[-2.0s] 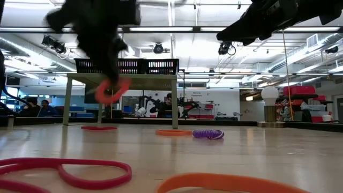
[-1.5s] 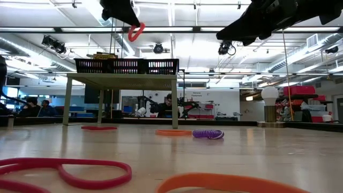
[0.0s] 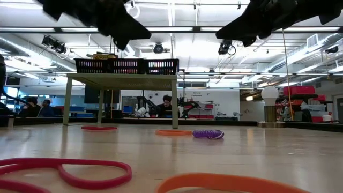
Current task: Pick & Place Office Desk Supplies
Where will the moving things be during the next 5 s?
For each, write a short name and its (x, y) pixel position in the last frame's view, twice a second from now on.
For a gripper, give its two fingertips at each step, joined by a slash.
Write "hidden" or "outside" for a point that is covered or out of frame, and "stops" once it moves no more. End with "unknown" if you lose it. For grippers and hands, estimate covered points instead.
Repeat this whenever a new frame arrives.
crimson rubber band: (58, 174) (58, 174) (58, 174) (58, 174) (58, 174) (65, 162) (73, 146) (96, 124) (159, 105) (166, 86) (165, 83)
robot's left gripper: (151, 37)/(151, 37) (139, 62)/(139, 61) (175, 64)/(175, 63) (135, 95)/(134, 95) (52, 61)/(46, 52) (34, 159)/(10, 168) (55, 147)/(54, 147) (108, 102)/(108, 102) (159, 89)/(159, 89) (160, 70)/(160, 70) (160, 67)/(160, 67)
robot's right gripper: (216, 35)/(216, 35) (215, 31)/(215, 32) (219, 36)/(218, 36) (231, 70)/(230, 70) (219, 90)/(219, 91) (218, 88)/(218, 88) (217, 88)/(217, 89) (214, 91)/(214, 91) (196, 91)/(196, 91) (194, 95)/(198, 99) (169, 53)/(174, 65)

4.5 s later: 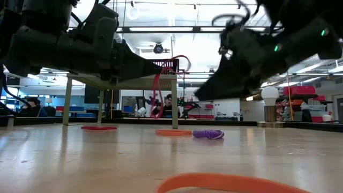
crimson rubber band: (166, 86) (165, 83) (164, 82) (162, 73) (162, 50) hidden hidden hidden hidden hidden hidden
robot's left gripper: (160, 70)/(160, 70) (160, 67)/(160, 67) (160, 62)/(160, 62) (153, 60)/(155, 58) (130, 66)/(131, 63) (131, 64)/(131, 63) (131, 64)/(131, 64) (131, 65)/(131, 64) (130, 67)/(130, 67) (141, 72)/(141, 71) (150, 80)/(150, 80)
robot's right gripper: (194, 95)/(198, 99) (169, 53)/(174, 65) (158, 56)/(161, 61) (161, 51)/(161, 51) (168, 30)/(168, 30) (163, 48)/(163, 48) (160, 65)/(165, 66) (159, 51)/(168, 54) (178, 43)/(179, 43) (217, 56)/(217, 56) (258, 81)/(258, 81)

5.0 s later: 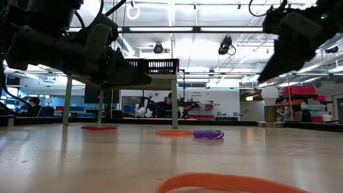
blue spiral wrist coil: hidden hidden hidden hidden hidden hidden (279, 124) (238, 130) (225, 125) (219, 117) (213, 109)
robot's left gripper: (150, 80)/(150, 80) (150, 81)/(150, 80) (150, 81)/(150, 80) (150, 80)/(150, 80) (150, 80)/(150, 80) (151, 81)/(151, 81) (152, 81)/(153, 78) (162, 95)/(168, 87) (167, 95)/(170, 88) (166, 96)/(170, 89) (170, 97)/(175, 83)
robot's right gripper: (258, 81)/(258, 81) (334, 120)/(330, 120) outside outside outside outside (234, 93)/(234, 93) (232, 102)/(234, 102) (234, 128)/(241, 130) (233, 135)/(235, 137) (218, 112)/(219, 112)

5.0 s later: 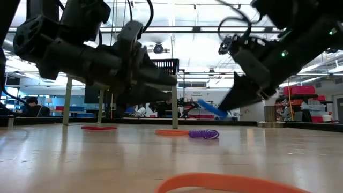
blue spiral wrist coil: (213, 109) (197, 79) (194, 80) (177, 58) (142, 35) (134, 53) hidden hidden hidden hidden hidden
robot's left gripper: (170, 97)/(175, 83) (183, 84)/(191, 63) (190, 77)/(191, 76) (175, 57)/(176, 56) (138, 31)/(139, 31) (130, 54)/(133, 53) (130, 46)/(136, 44) (134, 28)/(134, 26) (135, 56)/(134, 55) (142, 61)/(142, 60) (142, 60)/(142, 59)
robot's right gripper: (218, 112)/(219, 112) (201, 82)/(202, 82) (199, 77)/(201, 78) (199, 80)/(204, 81) (202, 83)/(202, 83) (202, 83)/(203, 83) (202, 83)/(202, 83) (200, 84)/(200, 84) (195, 89)/(196, 90) (206, 103)/(211, 105) (194, 94)/(206, 102)

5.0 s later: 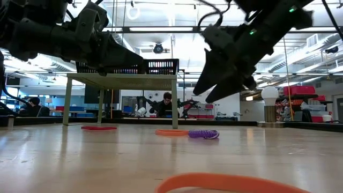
orange rubber band: (174, 132) (174, 132) (175, 132) (178, 129) (177, 131) (175, 124) (168, 90) (160, 50) hidden hidden hidden
robot's right gripper: (194, 94)/(206, 102) (189, 119)/(200, 123) (181, 131)/(190, 133) (186, 134)/(190, 134) (184, 133)/(187, 133) (182, 124)/(182, 124) (169, 51)/(169, 51) (163, 43)/(163, 43) (162, 59)/(163, 59) (165, 52)/(170, 52) (177, 42)/(178, 43)

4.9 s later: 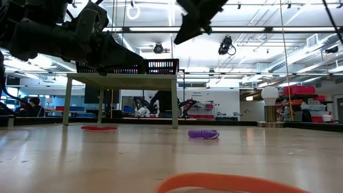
robot's left gripper: (142, 60)/(142, 59) (142, 61)/(142, 60) (142, 61)/(142, 60) (142, 61)/(142, 60) (151, 46)/(152, 45) (174, 26)/(174, 25) (148, 76)/(148, 75) (105, 114)/(106, 115) (95, 123)/(92, 127) (96, 127)/(91, 129) (90, 133)/(90, 133)
robot's right gripper: (175, 44)/(175, 44) (214, 53)/(215, 54) (230, 55)/(230, 56) (232, 62)/(231, 63) (231, 67)/(230, 68) (230, 69)/(230, 69) stops

